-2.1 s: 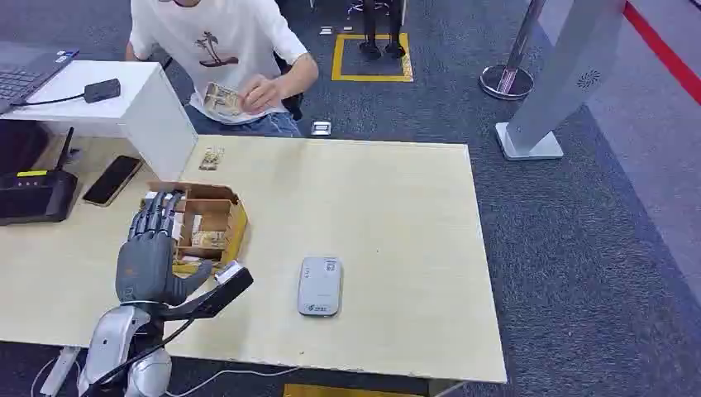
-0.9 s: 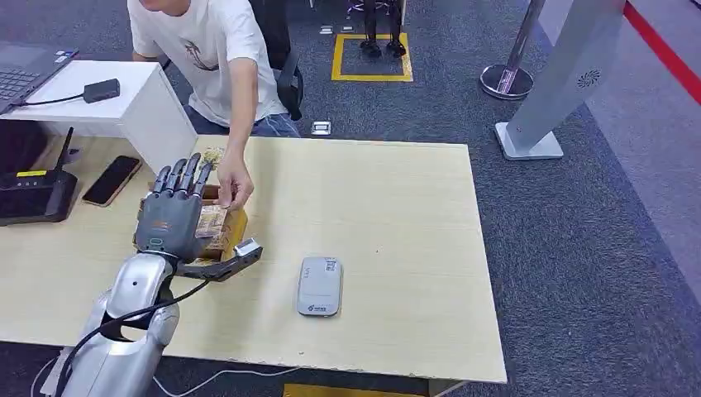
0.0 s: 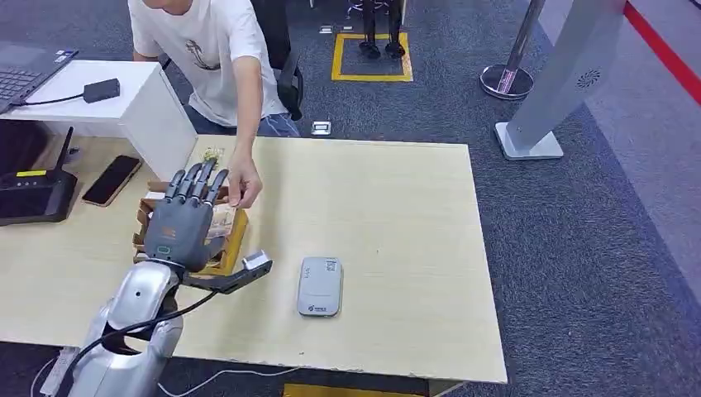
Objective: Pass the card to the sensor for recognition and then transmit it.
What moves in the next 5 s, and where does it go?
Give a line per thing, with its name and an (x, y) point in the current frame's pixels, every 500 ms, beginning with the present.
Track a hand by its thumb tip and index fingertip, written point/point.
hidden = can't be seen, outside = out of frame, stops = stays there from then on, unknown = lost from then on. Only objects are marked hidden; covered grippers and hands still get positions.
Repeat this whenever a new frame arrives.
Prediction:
illustrated card: (219, 222) (222, 221) (223, 217) (224, 220) (224, 222) (225, 224) (226, 223) (231, 222) (260, 208) (271, 206) hidden
robot hand: (222, 240)/(226, 170) (226, 243)/(228, 175) (227, 248)/(228, 180) (227, 239)/(226, 194) (227, 231)/(224, 209) (227, 228)/(223, 214) (229, 227)/(226, 213) (239, 224)/(238, 208) (269, 212)/(270, 197) (297, 222)/(301, 207) (332, 247)/(341, 233)
human hand: (234, 202)/(240, 207) (237, 200)/(241, 207) (238, 198)/(243, 205) (239, 205)/(244, 212) (240, 211)/(244, 219) (257, 197)/(269, 211) (261, 168)/(265, 179) stops

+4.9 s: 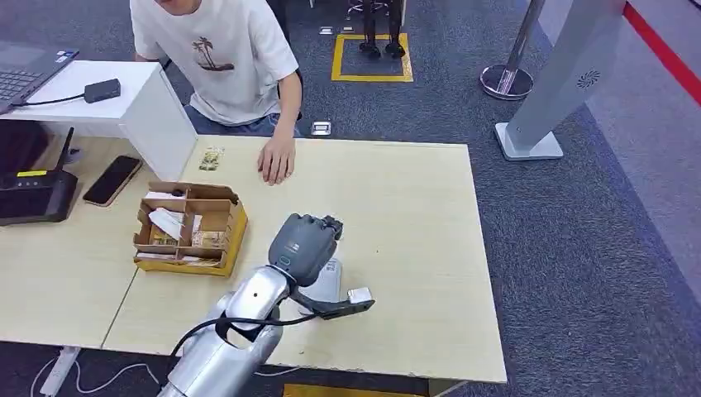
illustrated card: hidden hidden hidden hidden hidden (275, 193) (192, 163) (160, 179) (145, 191) (148, 183) (202, 165)
robot hand: (331, 243)/(340, 229) (336, 260)/(347, 249) (331, 265)/(342, 254) (329, 268)/(340, 257) (331, 254)/(342, 243) (281, 198)/(284, 184) (191, 167)/(188, 156) (154, 182)/(149, 173) (138, 197)/(132, 188) (137, 200)/(120, 180) (143, 207)/(100, 155)
human hand: (260, 169)/(265, 181) (260, 169)/(265, 181) (260, 169)/(265, 181) (260, 169)/(265, 181) (260, 169)/(265, 181) (254, 161)/(260, 174) (218, 153)/(225, 166) (172, 161)/(177, 172) (159, 171)/(165, 179) (155, 165)/(159, 172) (209, 147)/(215, 152)

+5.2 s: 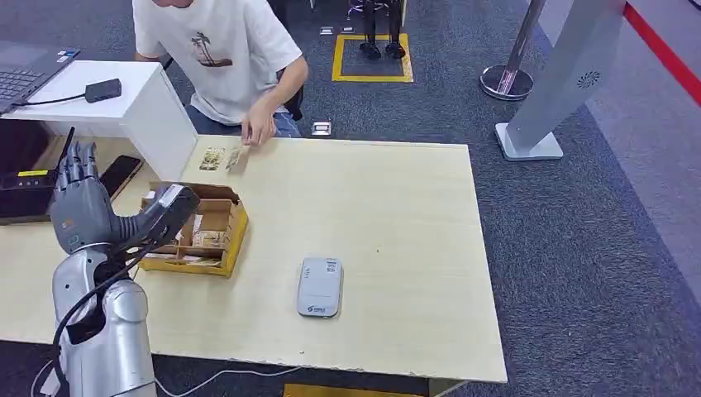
robot hand: (146, 213)/(90, 144) (152, 222)/(102, 155) (176, 236)/(148, 168) (199, 250)/(194, 182) (216, 251)/(220, 185) (226, 249)/(229, 182) (231, 258)/(232, 189) (235, 275)/(232, 204) (217, 276)/(205, 205) (198, 273)/(178, 203) (179, 264)/(153, 196)
human hand: (244, 140)/(253, 144) (234, 151)/(240, 158) (227, 153)/(233, 159) (220, 154)/(225, 161) (219, 151)/(224, 157) (222, 151)/(226, 157) (222, 151)/(227, 156) (222, 150)/(227, 156) (221, 148)/(225, 153) stops

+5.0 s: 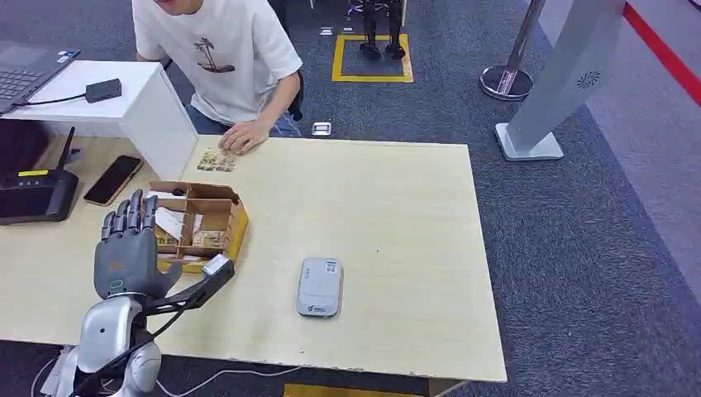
thin pale card: (195, 261) (195, 261) (195, 261) (195, 261) (196, 261) (199, 260) (199, 257) (197, 253) (197, 245) (197, 239) (197, 234)
robot hand: (179, 264)/(153, 196) (182, 274)/(163, 208) (187, 281)/(173, 218) (192, 285)/(180, 228) (192, 271)/(184, 241) (191, 261)/(192, 248) (189, 257)/(191, 241) (187, 251)/(190, 235) (187, 242)/(189, 227) (188, 236)/(190, 222) (188, 230)/(190, 216)
human hand: (220, 145)/(225, 150) (173, 11)/(171, 2) (175, 13)/(173, 3) (177, 15)/(174, 3) (175, 13)/(173, 2) (176, 13)/(173, 2) (176, 12)/(171, 2) (171, 12)/(167, 2) (170, 11)/(166, 1) (170, 10)/(166, 1) (173, 15)/(169, 7)

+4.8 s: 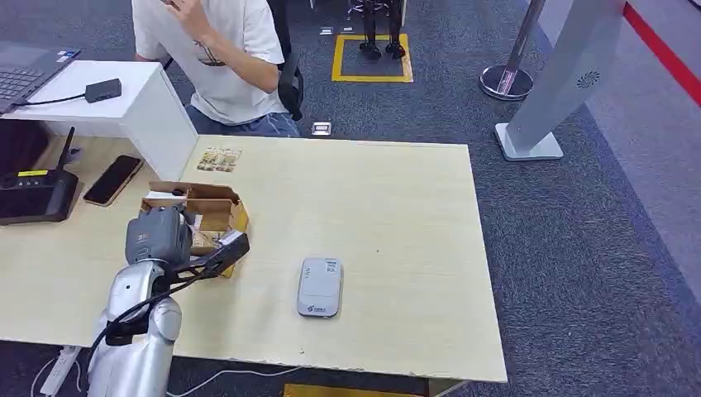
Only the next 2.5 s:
thin pale card: (197, 237) (197, 230) (184, 207) (167, 180) (171, 163) (203, 146)
robot hand: (188, 234)/(191, 219) (187, 224)/(190, 211) (169, 200)/(172, 189) (148, 174)/(151, 164) (145, 165)/(135, 149) (161, 165)/(117, 129)
human hand: (170, 10)/(166, 1) (177, 22)/(174, 16) (184, 72)/(184, 72) (191, 133)/(194, 140) (199, 151)/(203, 160) (223, 138)/(221, 145)

